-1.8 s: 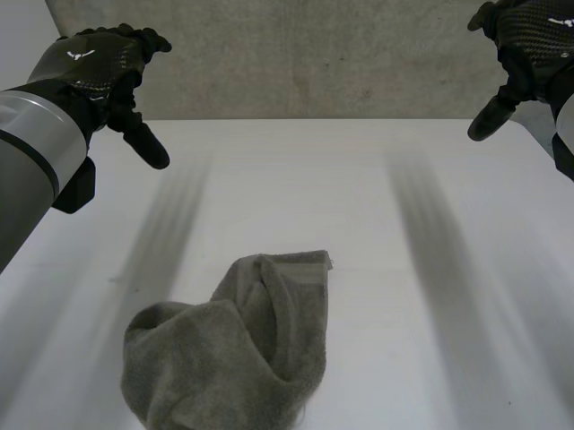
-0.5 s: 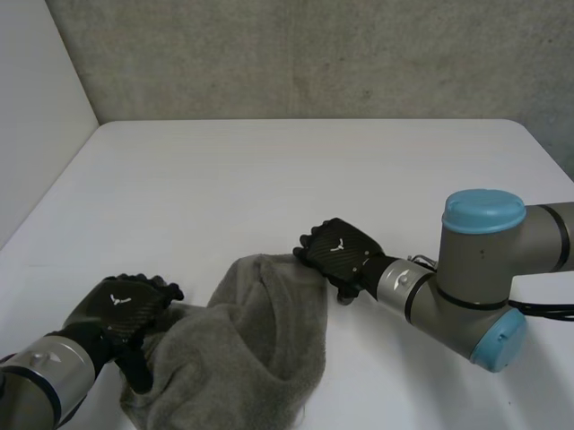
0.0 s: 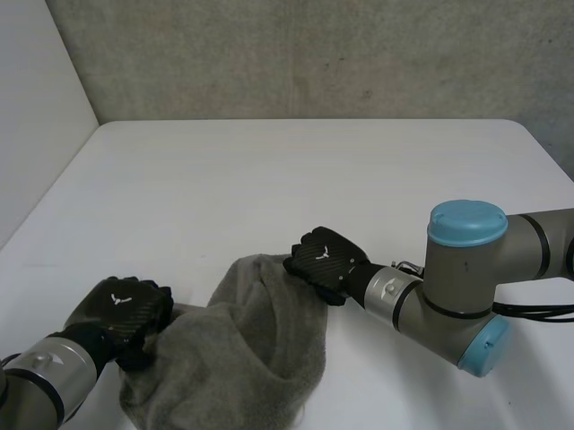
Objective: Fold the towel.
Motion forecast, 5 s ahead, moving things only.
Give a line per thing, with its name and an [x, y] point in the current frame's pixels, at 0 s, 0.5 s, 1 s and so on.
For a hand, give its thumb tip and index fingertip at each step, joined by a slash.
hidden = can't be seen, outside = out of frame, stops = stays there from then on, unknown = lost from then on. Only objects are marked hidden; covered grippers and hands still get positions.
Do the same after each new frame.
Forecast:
grey towel: [231, 351] [229, 350] [221, 333] [309, 288] [346, 279] [348, 279] [345, 278] [345, 278] [347, 278] stops
left hand: [145, 363]/[162, 326] [138, 331]/[152, 312] [137, 298]/[149, 280] [243, 257]/[261, 232] [243, 310]/[282, 241] [237, 344]/[278, 272] [240, 361]/[276, 301] [246, 351]/[273, 310] [248, 336]/[268, 308] [207, 258]/[220, 234] [199, 282]/[232, 218]
right hand: [330, 300]/[288, 268] [326, 292]/[281, 241] [310, 275]/[281, 242] [404, 244]/[383, 210] [474, 252]/[446, 197] [494, 280]/[464, 212] [503, 304]/[473, 229] [504, 305]/[474, 229] [506, 305]/[476, 230] [509, 300]/[479, 225] [510, 301]/[478, 226]

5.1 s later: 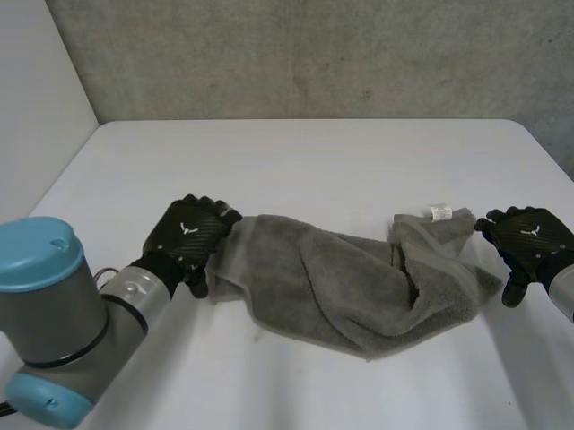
grey towel: [352, 278] [348, 277] [342, 277] [340, 277] [339, 273] [338, 268] [317, 262] [311, 262] stops
left hand: [200, 293]/[238, 219] [205, 297]/[234, 249] [199, 262]/[226, 219] [203, 280]/[230, 234] [206, 271]/[227, 234] [199, 211]/[213, 185] [171, 193]/[186, 171] [162, 203]/[174, 184] [164, 205]/[175, 185] [166, 213]/[177, 194] [169, 221]/[180, 202]
right hand: [509, 302]/[478, 227] [507, 305]/[475, 229] [505, 299]/[471, 222] [497, 306]/[459, 230] [493, 310]/[455, 234] [496, 304]/[457, 228] [471, 340]/[422, 267] [439, 321]/[403, 272] [432, 298]/[409, 267] [423, 269]/[401, 232] [414, 241]/[394, 197]

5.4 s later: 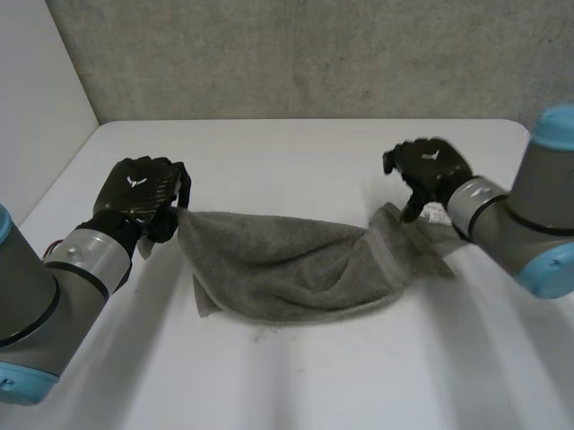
grey towel: [309, 264] [310, 264] [311, 264] [313, 237] [315, 210] [312, 163] [309, 188] [312, 229] [316, 244] [320, 259] [321, 254]
left hand: [170, 228]/[182, 209] [170, 229]/[182, 211] [170, 231]/[181, 212] [171, 180]/[183, 161] [173, 128]/[185, 110] [174, 135]/[186, 116] [176, 237]/[192, 211] [174, 287]/[190, 258] [167, 278]/[181, 251] [160, 268]/[172, 244] [161, 235]/[179, 190]
right hand: [407, 218]/[387, 168] [416, 263]/[394, 218] [424, 308]/[400, 268] [453, 207]/[433, 172] [482, 106]/[465, 77] [465, 128]/[448, 101] [448, 240]/[426, 209] [459, 280]/[433, 251] [475, 271]/[449, 246] [490, 262]/[464, 241] [490, 230]/[464, 190]

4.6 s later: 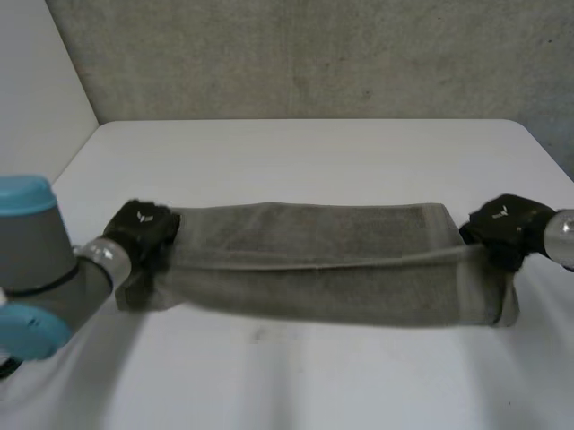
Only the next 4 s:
grey towel: [321, 262] [321, 251] [322, 244] [317, 247] [317, 247] [330, 248] [373, 252] [329, 251] [303, 250]
left hand: [159, 266]/[170, 243] [162, 227]/[181, 177] [160, 218]/[186, 148] [156, 247]/[184, 167] [157, 256]/[184, 178] [156, 262]/[183, 182] stops
right hand: [493, 260]/[467, 240] [489, 222]/[463, 178] [491, 190]/[467, 133] [504, 191]/[474, 123] [497, 231]/[471, 181] [507, 266]/[486, 232] [528, 222]/[512, 188] [337, 272]/[316, 243] [222, 302]/[198, 276]

